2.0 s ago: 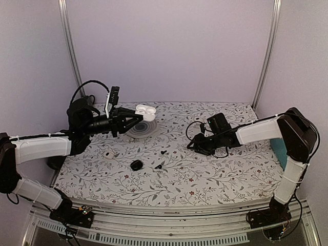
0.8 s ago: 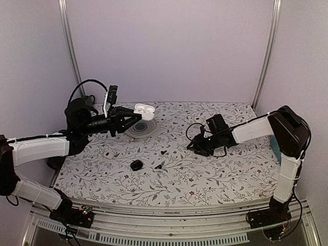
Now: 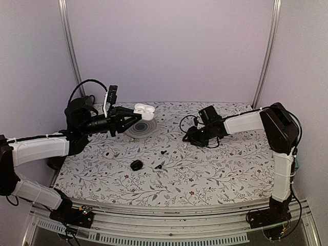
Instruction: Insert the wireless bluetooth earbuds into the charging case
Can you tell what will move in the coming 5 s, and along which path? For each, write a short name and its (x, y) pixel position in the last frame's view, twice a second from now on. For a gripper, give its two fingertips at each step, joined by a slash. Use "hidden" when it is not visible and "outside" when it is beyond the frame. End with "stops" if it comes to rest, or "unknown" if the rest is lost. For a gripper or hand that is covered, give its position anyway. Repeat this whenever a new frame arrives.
robot's right gripper: (183, 140)/(191, 143) (185, 143)/(189, 145) (185, 144)/(188, 145) (184, 144)/(187, 145) (178, 137)/(181, 138) (176, 144)/(180, 144) (178, 144)/(181, 145) (178, 144)/(182, 145) (180, 144)/(184, 145) (181, 144)/(185, 144) (184, 145)/(187, 145)

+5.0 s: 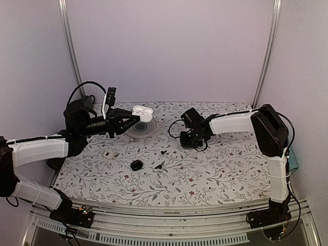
white charging case: (143, 114) (143, 114) (146, 115) (149, 113) (151, 118) (155, 123) (155, 123) (153, 121) stops
white earbud: (184, 146) (184, 146) (190, 137) (189, 113) (170, 112) (159, 122) stops
robot's left gripper: (139, 115)/(139, 118) (139, 115)/(139, 118) (141, 117)/(142, 119) (144, 115)/(144, 117) (146, 119)/(145, 121) (151, 124)/(150, 127) stops
robot's right gripper: (183, 144)/(187, 145) (185, 145)/(187, 145) (190, 142)/(191, 142) (191, 116)/(192, 116) (172, 113)/(172, 113) (161, 124)/(161, 124) (161, 124)/(161, 124) (161, 123)/(162, 123) stops

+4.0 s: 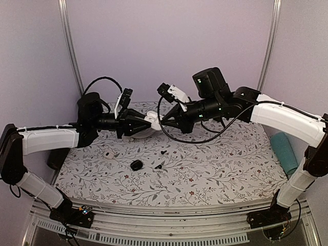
white charging case: (154, 120) (154, 120) (155, 120) (156, 119) (157, 119) (160, 121) stops
white earbud: (157, 121) (158, 121) (159, 121) (160, 121) (161, 120) (164, 123) (164, 123) hidden hidden hidden (163, 124)
robot's right gripper: (161, 124)/(161, 123) (161, 125)/(162, 123) (160, 125)/(162, 121) (159, 126)/(162, 122) (172, 121)/(176, 115) (169, 112)/(172, 110) (163, 117)/(165, 115) (159, 121)/(162, 116) (159, 123)/(162, 117) (158, 127)/(161, 120) (172, 112)/(175, 106)

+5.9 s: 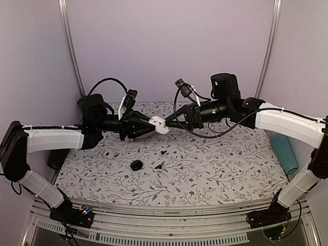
robot's right gripper: (166, 124)/(167, 121) (163, 121)/(163, 121) (158, 117)/(158, 117) (158, 123)/(161, 119) (165, 120)/(169, 117) (168, 117)/(171, 115) (177, 112)/(181, 110) (172, 116)/(173, 115) (169, 117)/(170, 117) (168, 120)/(168, 120) (167, 120)/(167, 120)

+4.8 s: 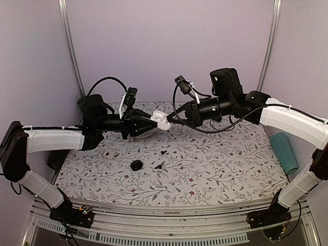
white charging case: (161, 120) (160, 119) (159, 122) (159, 123) (160, 124) (161, 124) (161, 124) (160, 124) (159, 123) (156, 125) (153, 128)
robot's left gripper: (158, 121)/(157, 124) (157, 119)/(156, 122) (155, 121)/(155, 124) (155, 122)/(155, 125) (156, 124)/(155, 128) (157, 124)/(155, 127) (157, 125)/(156, 128) (156, 124)/(155, 127) (155, 121)/(154, 124) (149, 127)/(148, 132) (148, 128)/(147, 135)
robot's right gripper: (167, 120)/(167, 120) (165, 120)/(166, 120) (164, 124)/(164, 124) (163, 123)/(164, 121) (160, 117)/(161, 116) (156, 120)/(156, 120) (155, 122)/(155, 121) (155, 121)/(155, 121) (155, 116)/(158, 112) (174, 104)/(177, 101) (168, 116)/(169, 113)

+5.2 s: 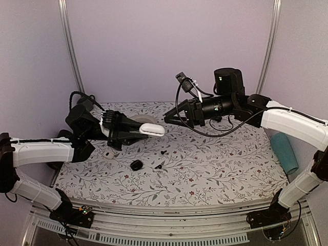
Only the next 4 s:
white charging case: (152, 130) (154, 129) (155, 126) (158, 120) (160, 115) (161, 114) (162, 114) (163, 117) (163, 122)
robot's left gripper: (149, 128)/(148, 135) (148, 126)/(147, 133) (152, 124)/(151, 130) (153, 116)/(152, 120) (156, 115)/(155, 118) (157, 117)/(156, 120) (160, 114)/(159, 115) (160, 119)/(158, 120) (160, 121)/(158, 122)
robot's right gripper: (165, 120)/(166, 117) (163, 122)/(165, 116) (155, 125)/(158, 118) (153, 133)/(157, 125) (158, 131)/(164, 119) (161, 124)/(164, 118) (160, 124)/(166, 115) (163, 118)/(168, 111) (165, 119)/(169, 113)

